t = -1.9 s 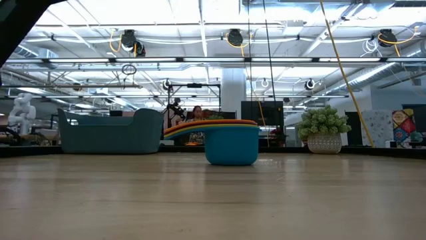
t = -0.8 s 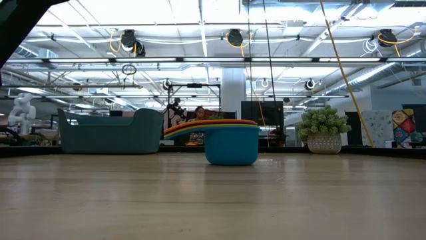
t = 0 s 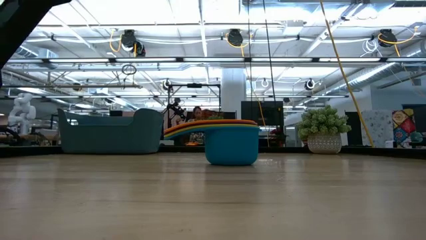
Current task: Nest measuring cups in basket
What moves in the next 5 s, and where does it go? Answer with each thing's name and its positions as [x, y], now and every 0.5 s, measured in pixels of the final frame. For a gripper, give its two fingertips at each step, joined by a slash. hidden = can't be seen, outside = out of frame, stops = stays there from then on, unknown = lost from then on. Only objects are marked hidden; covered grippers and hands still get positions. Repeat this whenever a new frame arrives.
small blue measuring cup: hidden hidden hidden hidden [238, 94] [239, 111] [242, 121] [243, 127] stops
robot's left gripper: outside outside outside [225, 49]/[224, 49] [224, 89]/[224, 89] [226, 104]/[225, 104] [225, 104]/[224, 104] [228, 106]/[223, 105] [265, 58]/[262, 56] [209, 68]/[206, 68] [191, 75]/[188, 75]
robot's right gripper: outside outside outside outside outside outside outside outside outside/[339, 6] [343, 76]/[335, 86] [318, 122]/[317, 123]

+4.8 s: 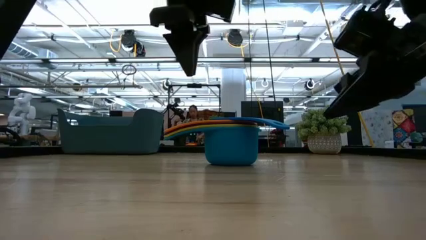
small blue measuring cup: [243, 127] [243, 127] [242, 127] [232, 127] [228, 127] [225, 127] [222, 127] stops
robot's left gripper: [192, 75]/[190, 76] [183, 57]/[180, 56] [180, 29]/[178, 27] [177, 27]/[175, 25] [176, 24]/[174, 23] [177, 18]/[175, 17] [177, 17]/[175, 15] [176, 13]/[174, 12] [177, 11]/[176, 9] [179, 10]/[178, 8] outside
robot's right gripper: [332, 111]/[326, 115] [305, 149]/[305, 149] [275, 135]/[275, 135] [214, 105]/[214, 105] [288, 84]/[288, 84] [259, 157]/[259, 157] [199, 94]/[199, 94] [239, 144]/[239, 144] [208, 149]/[208, 149] [193, 126]/[193, 126] [268, 0]/[268, 0]

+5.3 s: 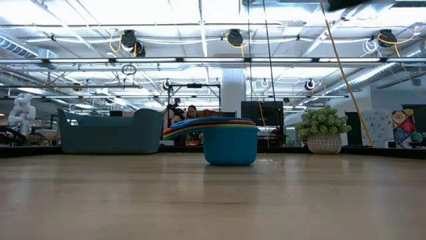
small red measuring cup: hidden hidden hidden hidden hidden hidden hidden [267, 84] [251, 69] [235, 90] [223, 93]
robot's right gripper: [327, 8]/[327, 8] outside outside outside outside outside outside [273, 79]/[273, 79] [242, 78]/[242, 78] [230, 106]/[230, 106] [219, 102]/[219, 102]

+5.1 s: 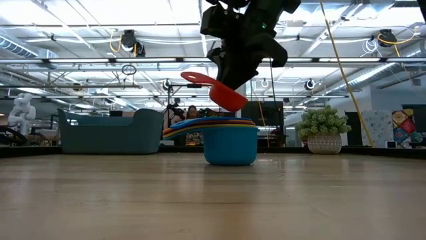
small red measuring cup: [221, 93] [222, 109] [223, 122] stops
robot's left gripper: outside outside outside outside [16, 12]/[18, 7] outside outside outside outside outside outside
robot's right gripper: [217, 101]/[217, 101] [222, 113]/[222, 113] [223, 115]/[219, 113] [219, 93]/[213, 90] outside/[246, 0] [298, 41]/[288, 43] [311, 38]/[299, 43] [316, 38]/[304, 43] [323, 44]/[310, 49] [325, 46]/[312, 50] [336, 56]/[322, 59]

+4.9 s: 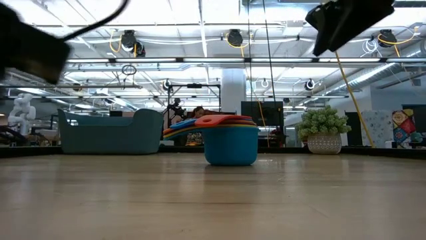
small green measuring cup: hidden [150, 38] [184, 60] [209, 83] [203, 97] [210, 103] [217, 119] stops
robot's left gripper: outside [162, 56]/[162, 55] [207, 85]/[207, 84] [218, 85]/[218, 85] [213, 94]/[213, 94] [221, 93]/[222, 93] [222, 94]/[222, 92] [248, 47]/[255, 34] outside [235, 73]/[266, 49] [225, 95]/[259, 81]
robot's right gripper: [328, 49]/[315, 53] [358, 71]/[345, 73] [392, 79]/[379, 84] [393, 65]/[380, 74] [403, 61]/[388, 71] [395, 51]/[380, 63] [392, 48]/[378, 60] [401, 60]/[386, 70] outside/[404, 98] outside/[418, 109] outside

